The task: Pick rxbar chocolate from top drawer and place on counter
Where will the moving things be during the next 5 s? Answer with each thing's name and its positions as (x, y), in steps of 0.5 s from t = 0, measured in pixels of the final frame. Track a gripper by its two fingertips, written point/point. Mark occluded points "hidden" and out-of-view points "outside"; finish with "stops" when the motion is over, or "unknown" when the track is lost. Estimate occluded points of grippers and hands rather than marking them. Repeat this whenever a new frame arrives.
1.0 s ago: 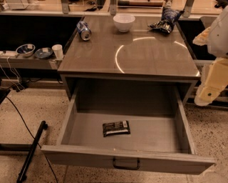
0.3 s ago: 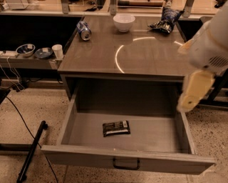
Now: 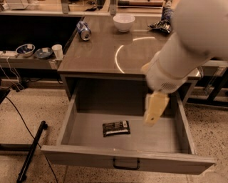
black rxbar chocolate bar: (116, 129) (116, 129) (116, 129) (116, 129) (116, 129) (117, 128) (118, 127) (120, 125) (127, 117) (137, 96) (137, 76)
robot gripper with yellow fingers: (148, 124)/(142, 70) (141, 130)/(135, 78) (133, 130)/(125, 85) (127, 134)/(120, 95) (121, 137)/(116, 106) (118, 138)/(113, 113) (118, 135)/(114, 114) (118, 132)/(115, 115) (125, 123)/(122, 108) (135, 103)/(132, 86) (134, 83)/(131, 67)

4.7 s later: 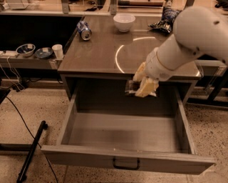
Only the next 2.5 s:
black rxbar chocolate bar: (141, 89) (135, 70) (130, 52) (121, 43) (116, 44) (114, 48)
robot gripper with yellow fingers: (138, 96)/(135, 79) (133, 76)/(129, 61) (127, 57)/(124, 43) (118, 49)/(116, 35) (113, 48)/(112, 35) (112, 48)/(112, 35)

